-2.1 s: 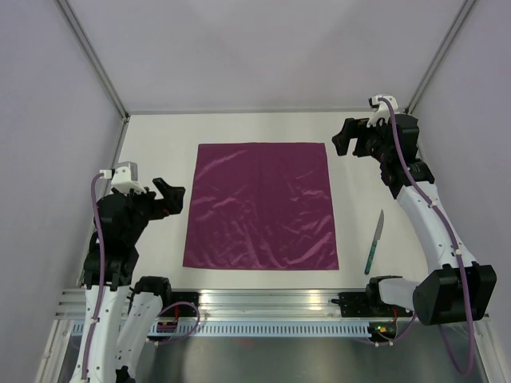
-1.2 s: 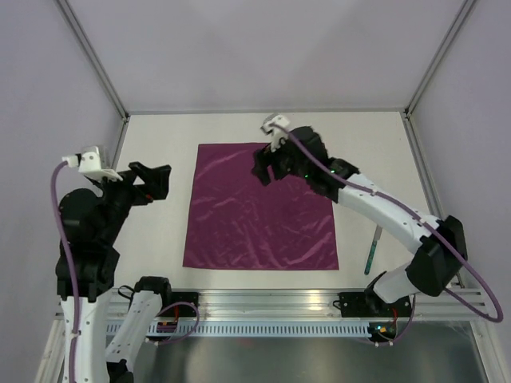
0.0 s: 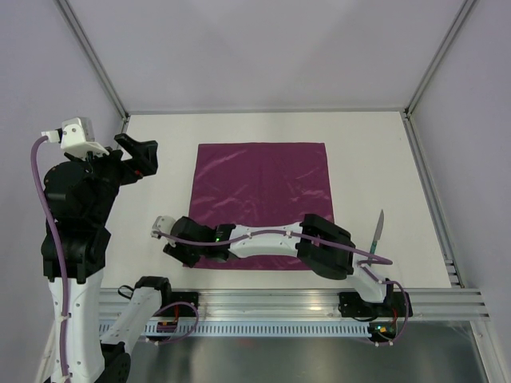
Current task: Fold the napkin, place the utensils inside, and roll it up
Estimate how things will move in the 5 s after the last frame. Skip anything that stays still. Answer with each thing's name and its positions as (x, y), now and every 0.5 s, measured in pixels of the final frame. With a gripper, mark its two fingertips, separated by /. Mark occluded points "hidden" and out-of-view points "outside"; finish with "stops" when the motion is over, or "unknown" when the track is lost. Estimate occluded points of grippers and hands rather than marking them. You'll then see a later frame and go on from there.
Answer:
purple cloth napkin: (261, 206) (261, 206) (261, 206) (261, 206) (258, 209) (252, 212) (256, 209) (261, 206) (265, 203) (271, 200) (274, 197)
robot's left gripper: (123, 149)/(154, 140) (124, 151)/(155, 143) (125, 152)/(155, 144) (124, 154)/(155, 145) (126, 156)/(156, 147) (124, 156)/(155, 147) (126, 154)/(157, 144) (130, 154)/(160, 145) (132, 152)/(161, 143) (136, 152)/(166, 144) (140, 150)/(169, 142)
robot's right gripper: (180, 258)/(184, 249) (180, 266)/(184, 257) (180, 267)/(184, 258) (180, 266)/(184, 258) (180, 261)/(180, 261) (171, 254)/(171, 254) (180, 219)/(180, 219) (214, 190)/(214, 190) (244, 179)/(244, 179) (262, 164)/(262, 164) (279, 156)/(279, 156)

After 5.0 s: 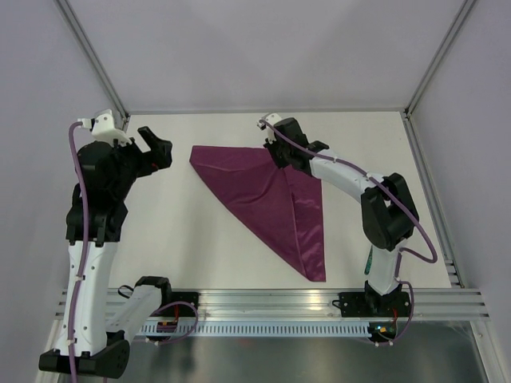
purple cloth napkin: (274, 197) (276, 195) (279, 193) stops
robot's left gripper: (140, 150)/(169, 142) (142, 149)/(171, 142) (143, 149)/(172, 141) (146, 149)/(174, 142) (147, 149)/(175, 142) (149, 150)/(176, 142) (149, 149)/(177, 142) (151, 150)/(178, 143) (156, 151)/(183, 145) (171, 174)/(196, 172) (173, 175)/(197, 173)
robot's right gripper: (277, 157)/(277, 157) (291, 150)/(291, 150) (299, 147)/(299, 147) (305, 141)/(305, 141) (311, 143)/(311, 143) (315, 142)/(315, 142) (315, 144)/(315, 144) (318, 148)/(318, 148) (315, 143)/(330, 138) (377, 194)/(395, 190) (368, 234)/(383, 230)

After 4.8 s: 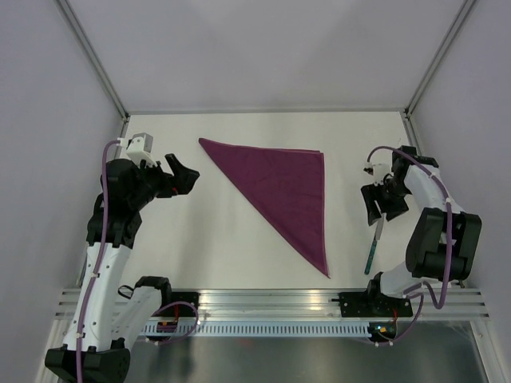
green-handled knife: (374, 242) (374, 242) (374, 242) (372, 243) (364, 239) (365, 229) (366, 230) (367, 230) (368, 227) (364, 204) (310, 175)
robot's left gripper: (173, 175)/(197, 173) (173, 175)/(197, 173) (174, 175)/(197, 173) (173, 175)/(197, 173) (174, 175)/(198, 173) (174, 175)/(198, 172) (174, 175)/(198, 172) (174, 176)/(198, 173) (173, 177)/(197, 173) (169, 171)/(194, 167) (168, 165)/(193, 159)
robot's right gripper: (369, 223)/(386, 220) (367, 248)/(382, 244) (367, 252)/(381, 248) (369, 249)/(375, 247) (365, 244)/(369, 243) (362, 229)/(367, 227) (362, 229)/(371, 224) (370, 236)/(377, 231) (372, 235)/(373, 234) (368, 211)/(369, 210) (317, 179)/(317, 178)

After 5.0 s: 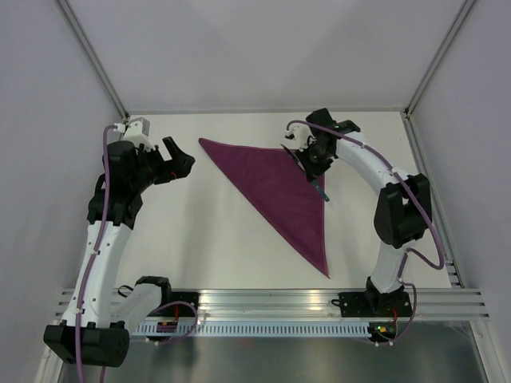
green-handled knife: (305, 172) (255, 191) (256, 198) stops
robot's left gripper: (168, 164)/(193, 158) (168, 161)/(193, 155) (169, 162)/(193, 155) (168, 162)/(193, 155) (169, 162)/(193, 155) (169, 162)/(193, 155) (169, 162)/(193, 155) (171, 152)/(195, 148) (253, 206)/(275, 226) (299, 248)/(308, 275) (321, 258)/(326, 281)
robot's right gripper: (310, 179)/(311, 178) (261, 197)/(262, 196) (261, 204)/(262, 203) (260, 204)/(261, 203) (260, 203)/(261, 202) (260, 204)/(261, 204) (257, 206)/(262, 203) (254, 194)/(261, 189) (340, 127)/(350, 128) (352, 135)/(362, 137) (352, 134)/(362, 136)

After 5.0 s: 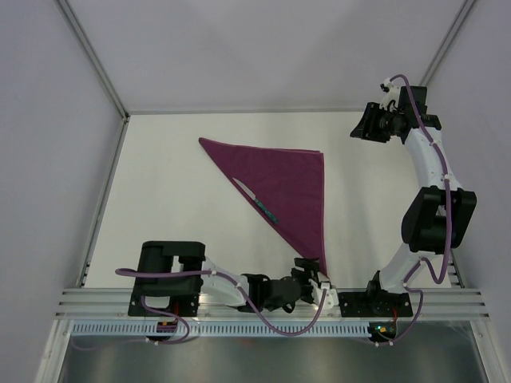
purple cloth napkin: (282, 191) (282, 191) (282, 191) (282, 191) (281, 191) (280, 188) (277, 183) (275, 178) (273, 176) stops
robot's left gripper: (321, 259)/(326, 282) (325, 268)/(327, 286) (327, 271)/(329, 285) (327, 271)/(328, 279) (326, 270)/(326, 270) (325, 248)/(325, 248) (307, 208)/(307, 208) (269, 182)/(269, 182) (254, 176)/(254, 176) (247, 176)/(247, 176) (244, 176)/(244, 176)
robot's right gripper: (352, 134)/(362, 136) (353, 135)/(361, 136) (355, 135)/(361, 137) (356, 135)/(362, 137) (356, 135)/(361, 137) (355, 137)/(360, 139) (355, 137)/(360, 139) (353, 137)/(359, 139) (350, 138)/(355, 139) (349, 139)/(354, 140) (346, 141)/(351, 142)

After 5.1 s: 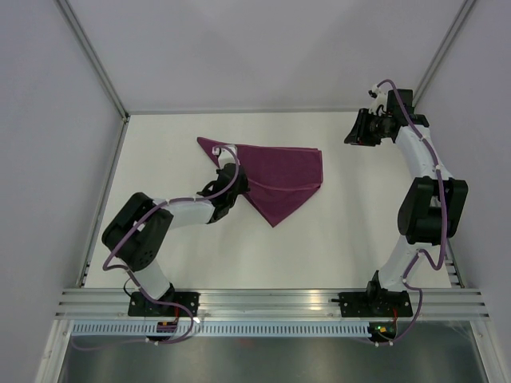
robot's left gripper: (243, 177)/(243, 177) (241, 179)/(244, 179) (232, 176)/(243, 174) (191, 136)/(205, 124) (198, 148)/(209, 139) (196, 143)/(205, 135) (197, 145)/(204, 139) (200, 142)/(201, 141) (206, 143)/(206, 143) (213, 137)/(213, 137) (240, 150)/(240, 150)

